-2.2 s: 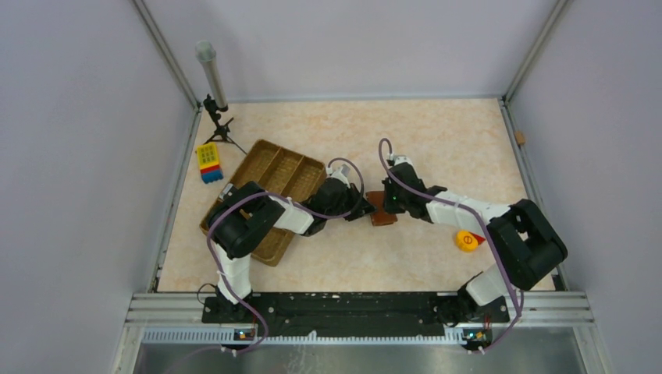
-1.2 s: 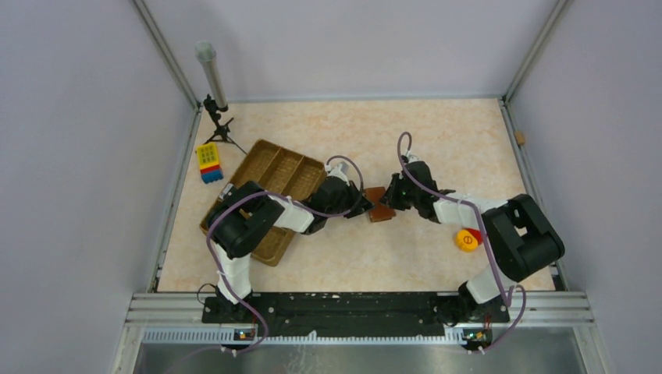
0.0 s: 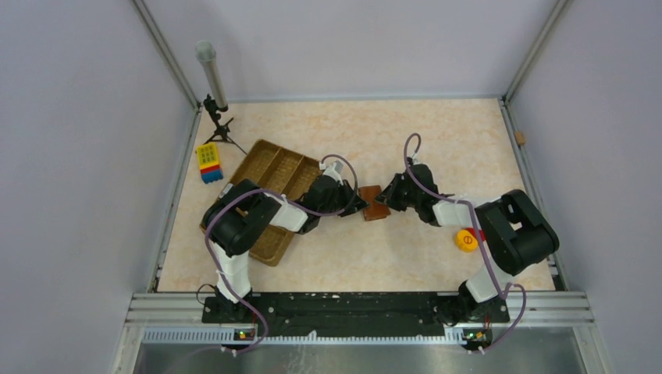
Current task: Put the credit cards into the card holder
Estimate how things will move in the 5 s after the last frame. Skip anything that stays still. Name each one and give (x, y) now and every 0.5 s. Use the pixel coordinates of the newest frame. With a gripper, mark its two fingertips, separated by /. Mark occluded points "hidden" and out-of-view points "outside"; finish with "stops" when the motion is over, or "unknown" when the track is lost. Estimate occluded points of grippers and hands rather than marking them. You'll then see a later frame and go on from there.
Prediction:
brown leather card holder: (373, 202) (373, 204) (369, 207) (368, 207) (360, 227) (350, 252) (350, 257) stops
robot's left gripper: (365, 206)/(366, 206) (364, 207)/(364, 207) (360, 209)/(361, 209) (360, 211)/(361, 210) (352, 230)/(352, 230) (342, 253)/(343, 252) (341, 259)/(342, 259) stops
robot's right gripper: (378, 200)/(378, 200) (378, 201)/(378, 201) (390, 200)/(390, 200) (394, 210)/(399, 211) (377, 223)/(387, 222) (354, 249)/(364, 248) (348, 254)/(357, 255) (352, 255)/(356, 256) stops

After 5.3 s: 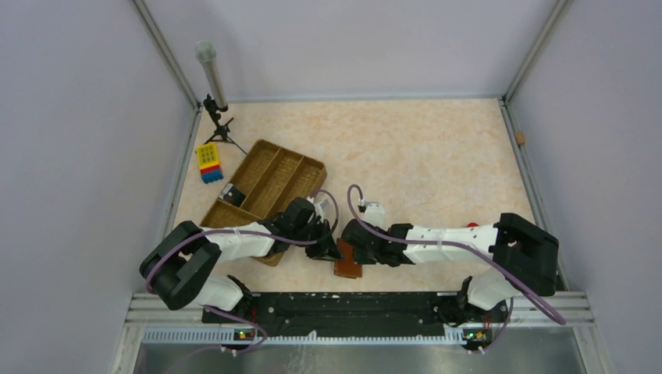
robot's right gripper: (355, 255)/(355, 255) (353, 255)/(353, 255) (352, 256)/(352, 256) (351, 256)/(351, 256) (350, 258)/(350, 258) (348, 258)/(348, 258) (347, 257)/(348, 256) (332, 271)/(338, 270) (358, 247)/(363, 247) (354, 247)/(357, 247) (352, 246)/(356, 246)

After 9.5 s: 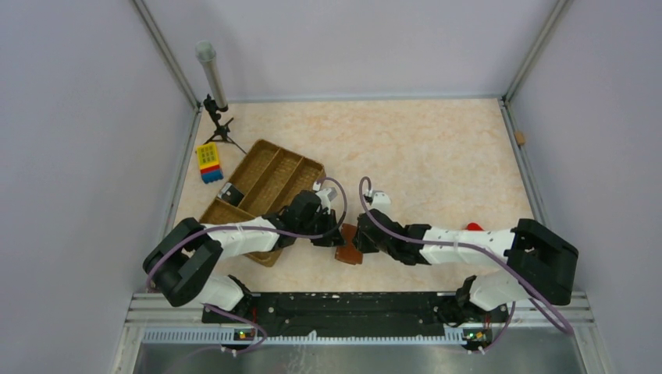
brown leather card holder: (351, 244) (351, 244) (351, 244) (352, 245) (352, 245) (331, 239) (324, 236) stops
robot's left gripper: (344, 244)/(344, 244) (344, 244)/(344, 244) (344, 244)/(345, 244) (345, 244)/(346, 244) (344, 244)/(344, 244) (326, 236)/(326, 237) (318, 232)/(319, 232) stops
robot's right gripper: (353, 239)/(355, 239) (356, 249)/(363, 249) (363, 249)/(364, 249) (381, 253)/(381, 253) (377, 248)/(392, 251) (369, 227)/(382, 226) (354, 236)/(364, 238) (329, 229)/(339, 232) (330, 234)/(334, 235) (334, 237)/(339, 238) (337, 237)/(341, 238)

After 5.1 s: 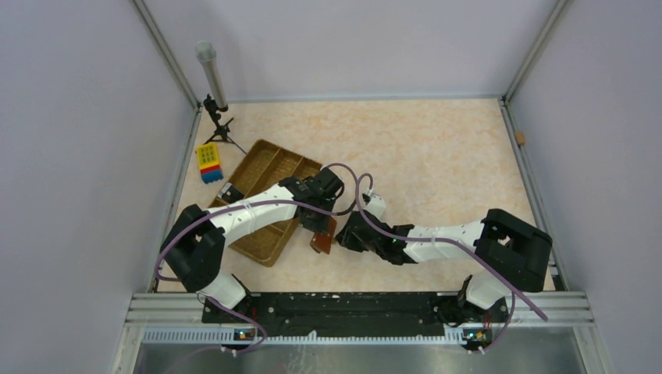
brown leather card holder: (324, 236) (324, 236) (324, 236) (324, 236) (324, 236) (324, 236) (336, 238) (354, 244) (362, 246) (364, 246) (368, 246)
robot's left gripper: (318, 231)/(319, 231) (318, 231)/(319, 231) (318, 231)/(319, 231) (318, 231)/(318, 231) (318, 231)/(318, 231) (318, 231)/(319, 232) (329, 239)/(329, 239) (342, 246)/(347, 245) (346, 247)/(358, 244) (353, 246)/(364, 245) (354, 246)/(365, 246)
robot's right gripper: (336, 237)/(340, 238) (338, 240)/(339, 240) (338, 240)/(339, 240) (337, 238)/(338, 238) (337, 239)/(339, 239) (338, 240)/(339, 240) (348, 242)/(348, 242) (362, 236)/(377, 235) (373, 239)/(385, 238) (375, 245)/(384, 245) (380, 244)/(384, 244)

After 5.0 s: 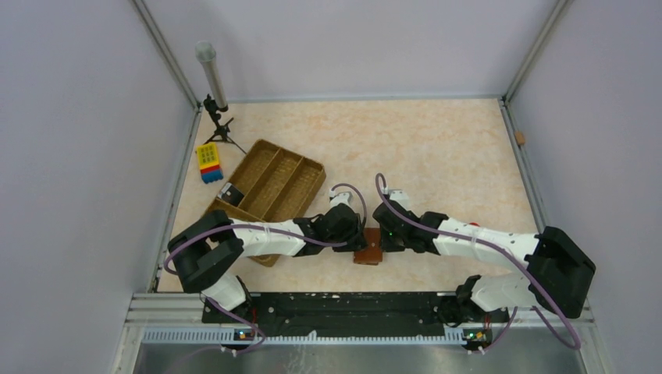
robot's right gripper: (381, 244)/(384, 244) (379, 242)/(382, 241) (380, 242)/(380, 242) (373, 238)/(374, 238) (372, 239)/(372, 239) (371, 240)/(371, 240) (371, 240)/(372, 240) (371, 238)/(371, 238) (374, 241)/(375, 241) (370, 238)/(370, 238) (368, 237)/(368, 237)

